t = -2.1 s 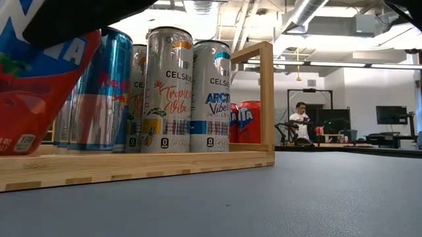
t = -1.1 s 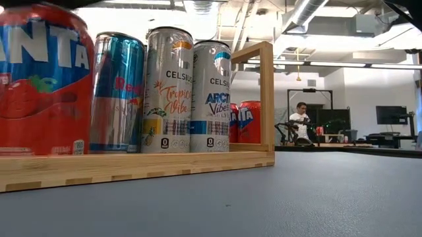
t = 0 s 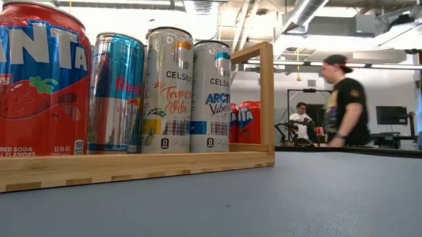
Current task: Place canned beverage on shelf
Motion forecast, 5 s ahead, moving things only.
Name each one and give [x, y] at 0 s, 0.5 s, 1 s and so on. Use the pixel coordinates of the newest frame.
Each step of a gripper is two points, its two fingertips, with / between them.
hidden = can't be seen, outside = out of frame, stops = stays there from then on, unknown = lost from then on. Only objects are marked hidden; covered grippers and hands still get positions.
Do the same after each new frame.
red Fanta can: [37, 83] [37, 83] [37, 83] [21, 77] [5, 63] [0, 43] [0, 66] [4, 92] [3, 101] stops
robot's left gripper: outside outside [88, 32]/outside [62, 49]/[56, 8] [33, 37]/outside [31, 16]/outside [15, 42]/[21, 12] [26, 64]/[33, 47] [20, 71]/[29, 61] [15, 71]/[29, 60] [18, 70]/[34, 57]

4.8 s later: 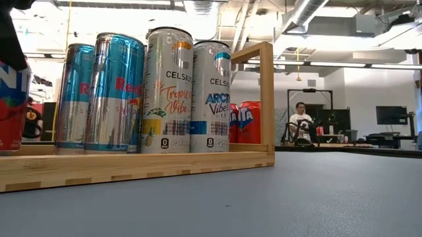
robot's left gripper: [16, 70]/[30, 58] [19, 70]/[36, 55] [22, 68]/[38, 53] [34, 44]/[51, 19] outside outside outside outside outside outside [147, 1]/[147, 1]
robot's right gripper: outside outside outside outside outside outside outside [103, 22]/[120, 32] outside outside outside

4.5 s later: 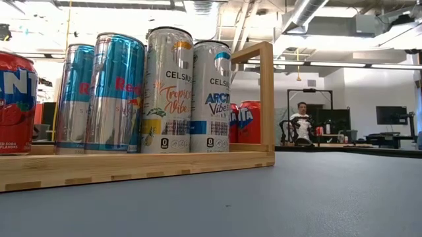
robot's left gripper: outside [147, 1]/[147, 1] [143, 20]/[143, 20] [132, 31]/[132, 31] [116, 23]/[116, 23] [106, 18]/[106, 18] outside outside [141, 10]/outside [140, 14]/outside [145, 34]/[134, 19]

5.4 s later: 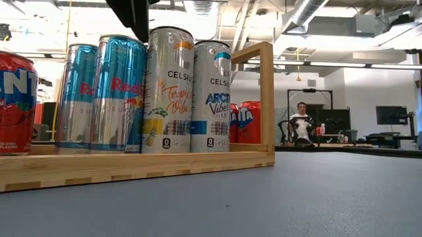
robot's left gripper: [147, 34]/[135, 19] [143, 46]/[128, 33] [129, 34]/[114, 16] [133, 36]/[123, 24] [132, 46]/[121, 32] [130, 40]/[122, 24] [133, 40]/[125, 28] [130, 42]/[122, 32] [131, 48]/[123, 37] [140, 19]/outside [130, 0]/outside

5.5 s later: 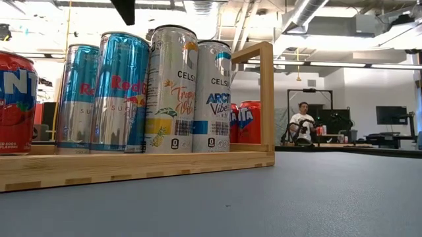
blue and silver Red Bull can: [121, 94] [121, 94] [121, 94] [118, 94] [116, 94] [114, 94] [105, 91] [101, 90] stops
robot's left gripper: [134, 16]/outside [132, 37]/[122, 14] [139, 38]/[128, 15] [142, 47]/[131, 25] [144, 37]/[135, 15] [131, 62]/[111, 44] [123, 61]/[105, 45] [109, 63]/[91, 50] [109, 62]/[94, 47] [114, 58]/[101, 43] [111, 58]/[99, 42]

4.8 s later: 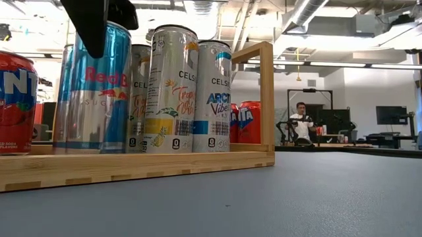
blue and silver Red Bull can: [99, 89] [99, 89] [96, 89] [92, 87] [90, 86] [95, 88] stops
robot's left gripper: [114, 59]/[102, 44] [114, 58]/[103, 44] [114, 58]/[102, 43] [110, 58]/[96, 41] [104, 59]/[90, 39] [113, 60]/[102, 44] [110, 61]/[96, 39] [117, 49]/[103, 23] outside outside outside

